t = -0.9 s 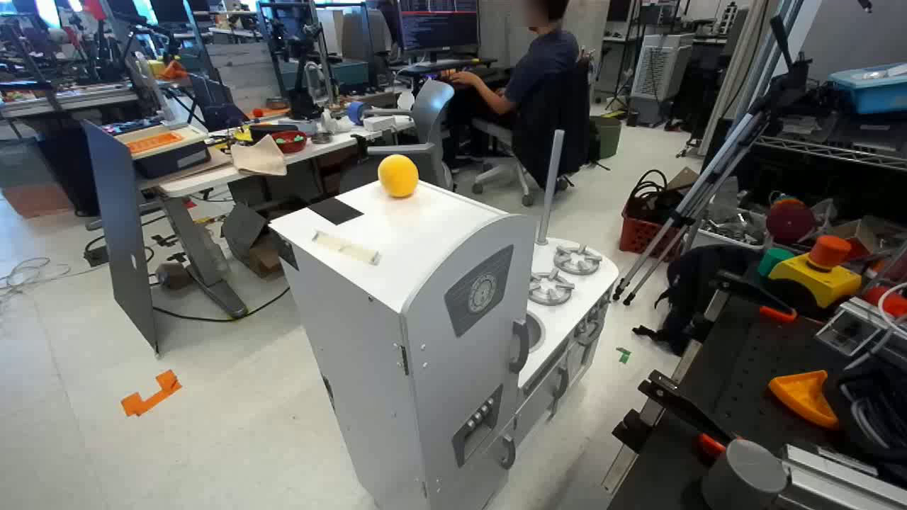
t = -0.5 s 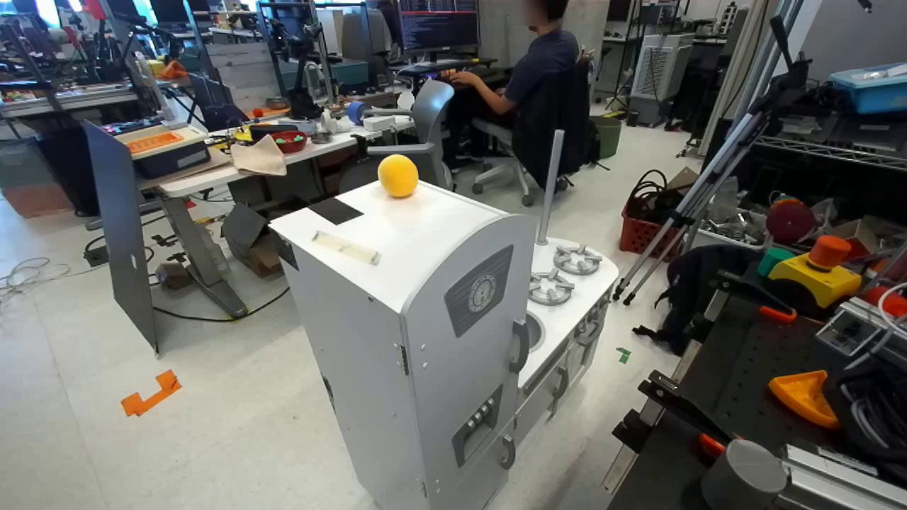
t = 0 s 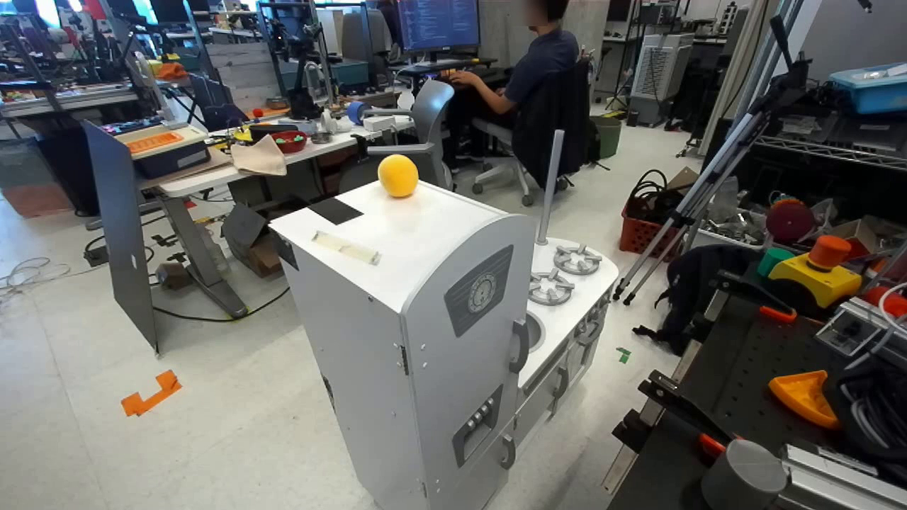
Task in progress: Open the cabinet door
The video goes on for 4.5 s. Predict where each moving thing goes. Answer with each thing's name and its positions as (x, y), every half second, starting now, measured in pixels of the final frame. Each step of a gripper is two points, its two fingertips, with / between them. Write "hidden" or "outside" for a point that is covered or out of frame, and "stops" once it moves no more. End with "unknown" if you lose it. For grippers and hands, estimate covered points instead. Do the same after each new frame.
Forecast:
grey toy cabinet door: (473, 360) (473, 360) (473, 360) (473, 360) (480, 362) (496, 377) (510, 408) (513, 435) stops
gripper: outside (527, 18)/(463, 24) (503, 118)/(442, 128) (527, 176)/(469, 199) (563, 187)/(506, 217) (595, 202)/(539, 241) (609, 212)/(560, 267) (596, 199)/(551, 257) (531, 150)/(471, 192) (506, 100)/(437, 130)

